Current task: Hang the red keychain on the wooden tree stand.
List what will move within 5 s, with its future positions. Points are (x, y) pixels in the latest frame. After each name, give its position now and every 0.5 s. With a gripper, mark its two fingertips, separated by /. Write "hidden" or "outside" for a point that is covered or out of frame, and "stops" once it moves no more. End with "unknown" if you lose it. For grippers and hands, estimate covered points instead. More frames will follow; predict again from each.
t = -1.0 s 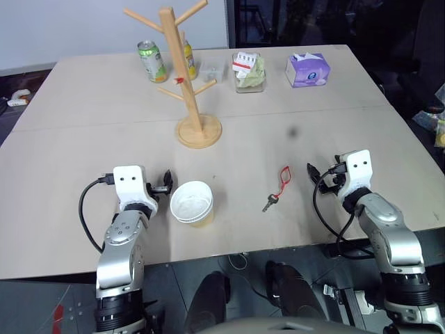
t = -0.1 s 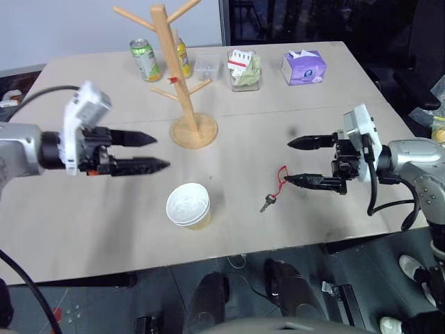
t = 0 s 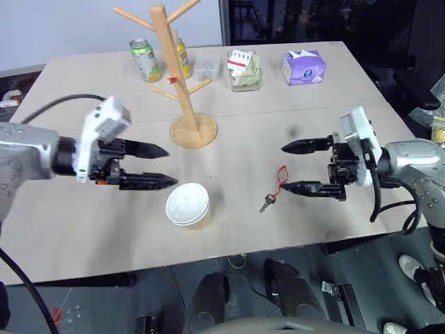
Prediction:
paper cup with white rim: (191, 205) (191, 205) (184, 208) (157, 184) (60, 135) (58, 134) (60, 131) (57, 132) (57, 132) (57, 132) hidden
left gripper: (178, 182)/(169, 154) (193, 205)/(194, 173) (197, 200)/(200, 191) (159, 170)/(162, 168) (58, 145)/(56, 142) (56, 137)/(54, 133) (51, 113)/(47, 108) (154, 151)/(135, 124) (213, 187)/(208, 149) (223, 182)/(220, 145) (220, 177)/(215, 140)
right gripper: (280, 186)/(281, 149) (266, 212)/(264, 165) (266, 217)/(262, 167) (264, 199)/(262, 154) (252, 182)/(250, 140) (254, 182)/(254, 140) (253, 184)/(254, 142) (270, 179)/(287, 160) (270, 200)/(291, 188) (271, 188)/(296, 181) (274, 184)/(288, 179)

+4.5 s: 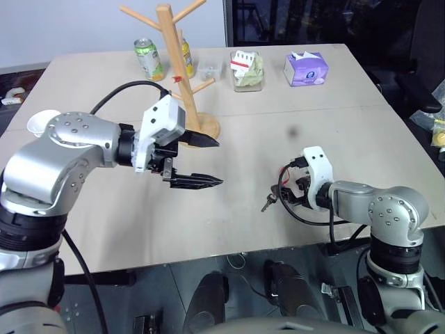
red keychain with key: (277, 189) (273, 185) (269, 181) (268, 180) (268, 180) (268, 180) (257, 148) (194, 77) (179, 96) (182, 99) (186, 102)
left gripper: (223, 182)/(220, 145) (220, 177)/(215, 140) (217, 173)/(211, 136) (216, 168)/(207, 133) (217, 167)/(208, 131) (217, 170)/(208, 134) (203, 142)/(186, 109) (126, 92)/(98, 80) (120, 88)/(92, 81) (127, 86)/(98, 78) (134, 84)/(104, 75)
right gripper: (271, 188)/(296, 181) (274, 184)/(288, 179) (277, 180)/(280, 177) (274, 182)/(279, 175) (260, 184)/(282, 168) (269, 177)/(274, 172) (258, 148)/(260, 145) (197, 77)/(200, 73) (181, 95)/(184, 90) (184, 97)/(186, 93) (186, 98)/(189, 96)

